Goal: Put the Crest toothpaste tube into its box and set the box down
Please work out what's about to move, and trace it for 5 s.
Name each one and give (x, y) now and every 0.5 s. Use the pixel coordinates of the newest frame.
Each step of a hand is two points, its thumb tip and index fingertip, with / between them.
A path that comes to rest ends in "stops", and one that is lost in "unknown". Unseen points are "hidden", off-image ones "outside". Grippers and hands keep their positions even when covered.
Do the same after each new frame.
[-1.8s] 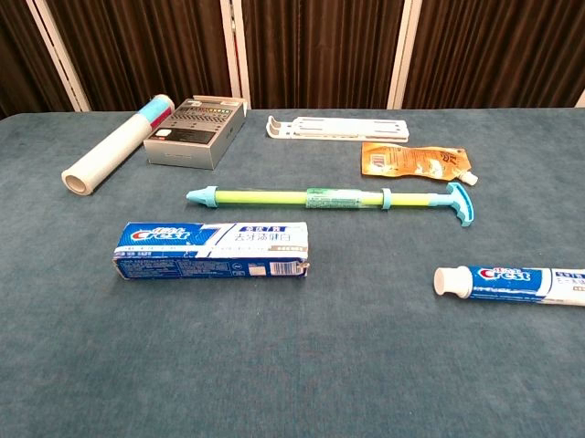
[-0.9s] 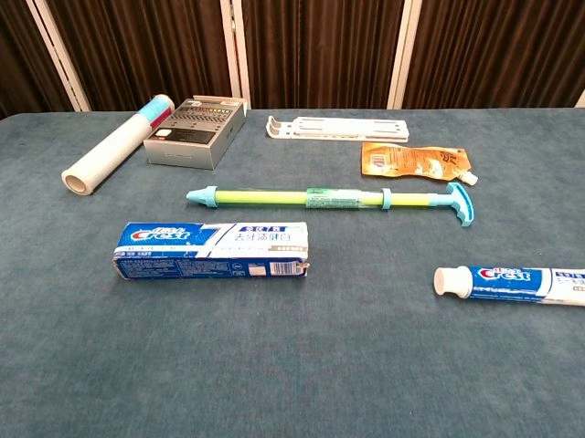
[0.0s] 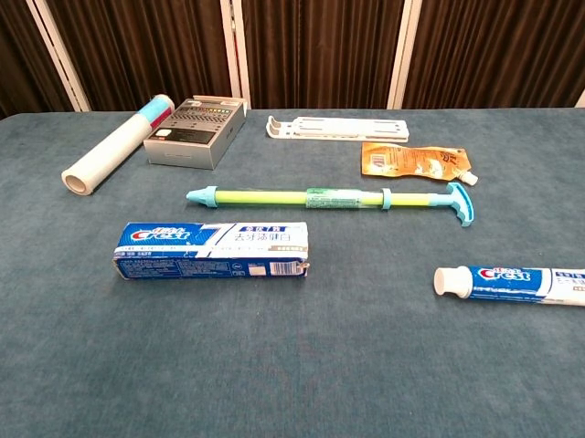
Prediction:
blue and white Crest toothpaste box: (211, 250) (211, 250) (211, 250) (211, 250) (213, 248) (218, 243) (213, 214) (137, 124) (46, 38) (4, 2) (3, 5)
left robot hand: outside outside (105, 272)/(127, 192) (149, 281)/(168, 205) (179, 279)/(196, 214) (188, 266)/(201, 215) (182, 239)/(193, 192) (103, 156)/(109, 101) outside outside outside
right robot hand: outside outside outside outside outside outside outside outside outside (583, 278)/(572, 203) (583, 300)/(546, 224)

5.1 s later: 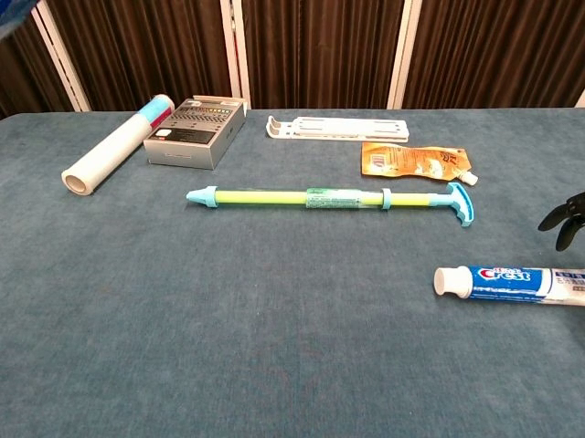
blue and white Crest toothpaste box: (3, 5) (27, 55) (39, 68) (30, 61) (34, 65) (29, 64) (13, 61) (16, 82) (80, 92) (114, 99) (111, 99)
Crest toothpaste tube: (527, 285) (527, 285) (527, 285) (527, 285) (527, 282) (530, 268) (554, 234) (583, 120) hidden hidden hidden
left robot hand: outside (6, 108)/(0, 64) (23, 112)/(7, 73) (13, 111)/(0, 73) (15, 116)/(2, 76) (10, 118)/(0, 78) outside outside outside (95, 162)/(88, 111) (96, 162)/(88, 113)
right robot hand: (583, 306)/(539, 229) (582, 312)/(539, 236) (571, 310)/(529, 237) (544, 318)/(503, 247) (550, 304)/(522, 258) (559, 280)/(548, 253) (583, 233)/(583, 201) outside outside outside outside

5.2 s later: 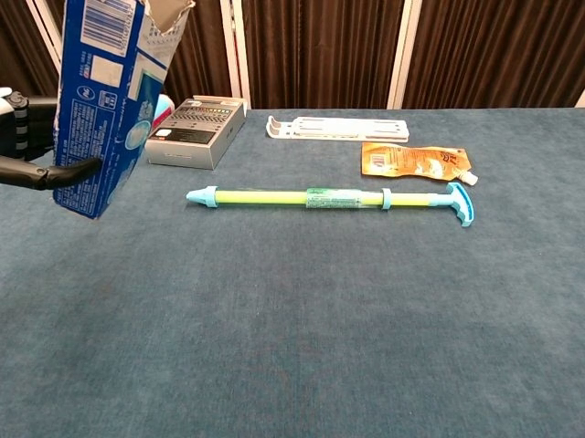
blue and white Crest toothpaste box: (115, 99) (133, 104) (158, 119) (164, 117) (174, 119) (187, 119) (202, 122) (207, 121) (207, 120) (200, 128) (200, 130)
Crest toothpaste tube: hidden hidden hidden hidden hidden (271, 0) (249, 0) (243, 0) (249, 0) stops
left robot hand: (101, 163)/(93, 113) (117, 169)/(111, 119) (140, 184)/(134, 132) (145, 184)/(140, 132) (154, 189)/(149, 137) (167, 189)/(163, 139) (181, 192)/(178, 141) (187, 193)/(183, 141) (190, 191)/(185, 141) (184, 194)/(180, 143) (186, 197)/(180, 147)

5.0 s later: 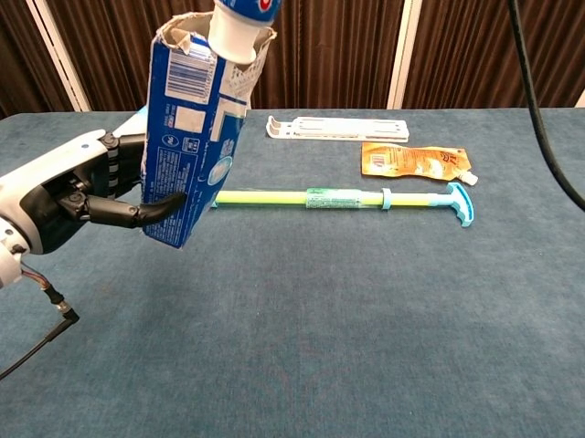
blue and white Crest toothpaste box: (200, 130) (207, 135) (212, 133) (213, 130) (218, 130) (223, 131) (219, 132) (215, 135) (222, 155) (237, 160) (249, 165)
Crest toothpaste tube: (249, 0) (222, 0) (219, 0) (222, 0) (237, 0) (261, 0) (276, 0) (277, 3) (268, 18) (267, 26) (278, 38)
left robot hand: (186, 197)/(180, 147) (192, 202)/(188, 152) (198, 202)/(193, 152) (204, 202)/(197, 151) (210, 203)/(204, 153) (212, 203)/(205, 154) (209, 203)/(203, 154) (199, 203)/(196, 157) (207, 216)/(204, 170) (219, 222)/(218, 174) (230, 229)/(228, 180)

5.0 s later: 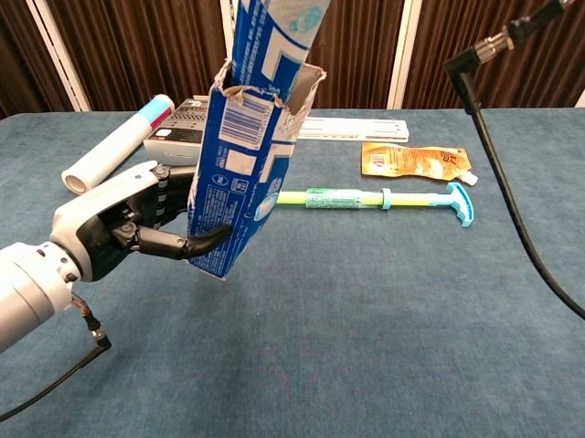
blue and white Crest toothpaste box: (249, 165) (259, 158) (262, 138) (244, 120) (175, 95) (90, 62) (64, 48) (60, 46) (82, 59) (70, 46) (35, 38)
Crest toothpaste tube: (278, 38) (290, 44) (291, 74) (269, 75) (249, 70) hidden hidden hidden hidden hidden hidden
left robot hand: (230, 229)/(228, 180) (239, 226)/(236, 175) (238, 212)/(234, 161) (222, 198)/(216, 147) (163, 163)/(150, 112) (94, 114)/(72, 65) (71, 93)/(44, 48) (61, 91)/(33, 40) (66, 103)/(38, 38) (67, 90)/(35, 22) (33, 62)/(2, 11)
right robot hand: outside outside (305, 18)/(310, 0) (319, 48)/(320, 0) outside outside outside outside outside outside outside

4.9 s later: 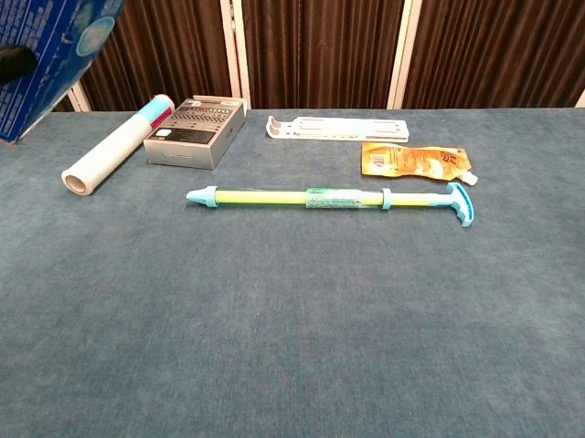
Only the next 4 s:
blue and white Crest toothpaste box: (37, 36) (36, 46) (58, 57) (139, 139) (169, 201) (176, 235) (155, 250) stops
left robot hand: (35, 59)/(3, 9) (32, 74)/(3, 20) (53, 96)/(18, 27) (110, 175)/(104, 118) (143, 223)/(147, 178) (152, 252)/(162, 212) (120, 269)/(147, 212) (101, 255)/(135, 172) outside

